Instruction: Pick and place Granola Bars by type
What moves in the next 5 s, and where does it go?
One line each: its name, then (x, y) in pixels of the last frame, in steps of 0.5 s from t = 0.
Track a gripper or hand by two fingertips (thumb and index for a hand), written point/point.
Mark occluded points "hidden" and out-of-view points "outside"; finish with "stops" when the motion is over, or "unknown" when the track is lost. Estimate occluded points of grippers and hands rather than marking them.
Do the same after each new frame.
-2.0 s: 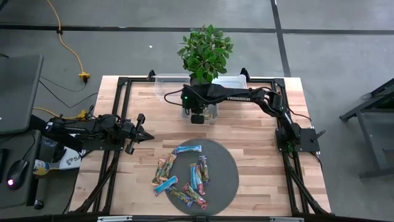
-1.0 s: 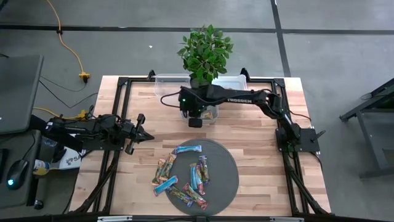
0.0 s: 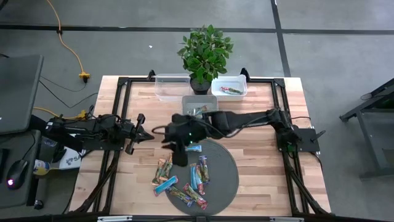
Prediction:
robot's right gripper: (164, 148)/(164, 144) (166, 165)/(167, 162) (179, 170)/(181, 167) (202, 162)/(205, 160) (212, 169)/(215, 167) (208, 164)/(214, 161) (202, 158)/(209, 154) (201, 165)/(208, 162) stops

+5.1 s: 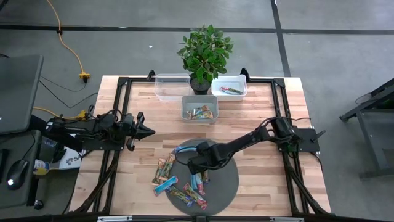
green and purple granola bar: (204, 170) (201, 171) (201, 169) (201, 168) (188, 154) (178, 136) (178, 120) (180, 114) stops
robot's left gripper: (155, 133)/(155, 133) (155, 133)/(155, 133) (155, 133)/(155, 133) (155, 133)/(155, 133) (149, 122)/(149, 122) (160, 124)/(159, 125) (168, 108)/(165, 118) (181, 109)/(178, 120) (187, 111)/(182, 121) (186, 116)/(182, 122) (185, 117)/(183, 120)
robot's right gripper: (200, 164)/(207, 161) (199, 166)/(205, 164) (201, 165)/(204, 164) (200, 161)/(201, 161) (183, 148)/(184, 147) (175, 127)/(176, 126) (177, 109)/(177, 108) stops

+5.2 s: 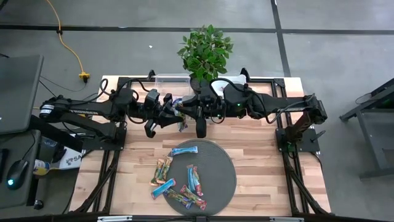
green and purple granola bar: (180, 115) (180, 115) (173, 111) (163, 106) hidden hidden hidden hidden (169, 82) (169, 84) (170, 87)
human hand: outside outside outside outside outside outside outside (124, 215)/(126, 202) (134, 209)/(135, 198) (138, 208)/(139, 196) (139, 207)/(140, 193)
robot's left gripper: (184, 118)/(183, 119) (184, 118)/(183, 120) (181, 117)/(180, 119) (162, 103)/(162, 104) (161, 83)/(162, 84) (167, 78)/(168, 79) (166, 80)/(166, 81) (161, 75)/(161, 76) (164, 80)/(164, 81) stops
robot's right gripper: (178, 107)/(178, 105) (177, 108)/(178, 103) (190, 103)/(192, 92) (226, 117)/(226, 111) (234, 130)/(234, 130) (235, 136)/(235, 136) (234, 139)/(234, 139) stops

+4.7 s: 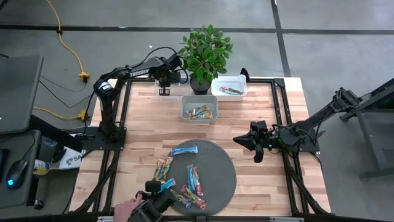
human hand: (139, 207)/(140, 195) (139, 207)/(140, 192) (127, 212)/(126, 200) (120, 215)/(118, 204) outside outside outside outside outside outside outside
robot's left gripper: (166, 81)/(166, 82) (165, 79)/(165, 84) (162, 70)/(163, 76) (155, 70)/(157, 76) (145, 79)/(147, 85) (144, 88)/(146, 94) (152, 95)/(153, 101) (157, 104)/(158, 111) (161, 116)/(161, 123) (164, 119)/(163, 126) (173, 126)/(172, 133)
robot's right gripper: (234, 140)/(234, 140) (233, 140)/(233, 140) (233, 140)/(233, 140) (239, 134)/(239, 134) (244, 128)/(244, 128) (241, 116)/(241, 116) (237, 121)/(237, 121) (237, 132)/(237, 131) (239, 137)/(239, 137) stops

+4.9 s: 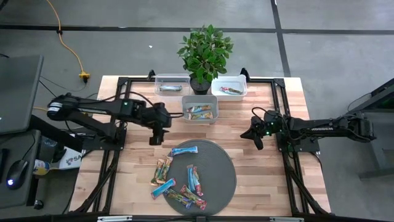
robot's left gripper: (170, 124)/(169, 131) (177, 135)/(177, 141) (178, 141)/(178, 148) (183, 144)/(184, 150) (189, 144)/(188, 153) (188, 146)/(188, 156) (187, 149)/(187, 159) (187, 150)/(187, 156) (187, 150)/(187, 154) (187, 152)/(186, 153) (190, 148)/(190, 149)

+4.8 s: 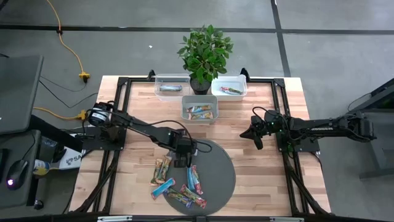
light blue granola bar: (183, 152) (194, 148) (206, 143) (198, 108) (177, 56) (160, 23) (155, 20) (157, 39) (158, 58) (160, 70) (164, 77)
robot's left gripper: (187, 150)/(187, 151) (200, 157)/(199, 158) (210, 153)/(209, 154) (209, 113)/(207, 114) (179, 57)/(178, 59) (162, 14)/(162, 16) (155, 20)/(156, 21) (155, 47)/(156, 48) (158, 63)/(158, 64) (163, 71)/(163, 72) (169, 78)/(169, 79)

